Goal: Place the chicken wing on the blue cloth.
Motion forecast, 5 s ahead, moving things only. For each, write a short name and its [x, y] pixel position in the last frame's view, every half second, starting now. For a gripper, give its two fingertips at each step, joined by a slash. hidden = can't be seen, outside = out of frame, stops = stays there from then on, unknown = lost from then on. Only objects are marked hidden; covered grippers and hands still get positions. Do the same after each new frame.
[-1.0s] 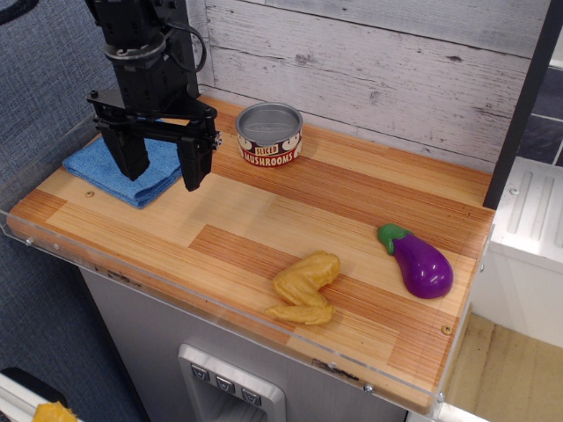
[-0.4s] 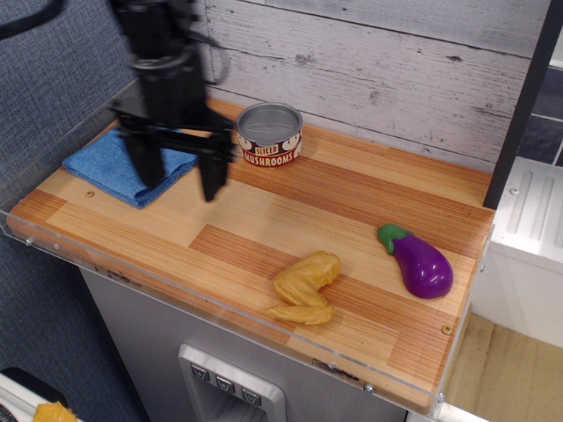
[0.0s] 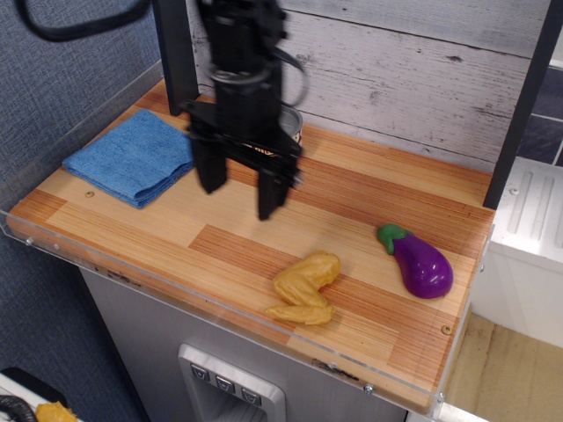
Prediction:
yellow toy chicken wing: [305, 288] [305, 288] [305, 288] [307, 290] [307, 288] [278, 281] [229, 229] [163, 180] [131, 157] [130, 151] [133, 153]
black robot gripper: [212, 191]/[266, 218] [280, 228]/[323, 269] [299, 249]/[339, 294] [307, 261]/[342, 305] [319, 262]/[344, 289] [291, 254]/[316, 280] [233, 203]/[262, 224] [161, 158]/[193, 174] [121, 139]/[155, 151] [118, 131]/[152, 143] [114, 131]/[152, 142]

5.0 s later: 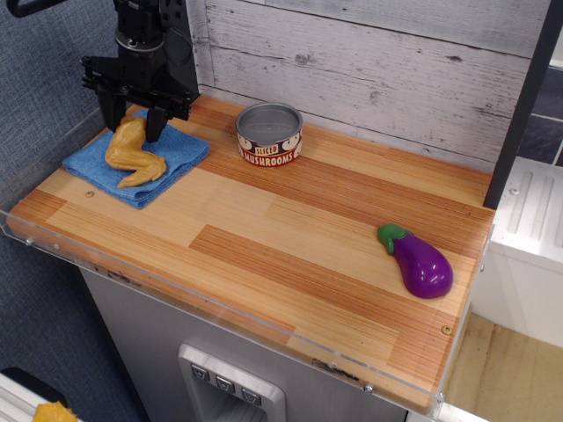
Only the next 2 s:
black robot gripper: [114, 131]/[152, 142] [103, 131]/[159, 144] [119, 112]/[178, 124] [128, 115]/[191, 132] [75, 126]/[148, 139]

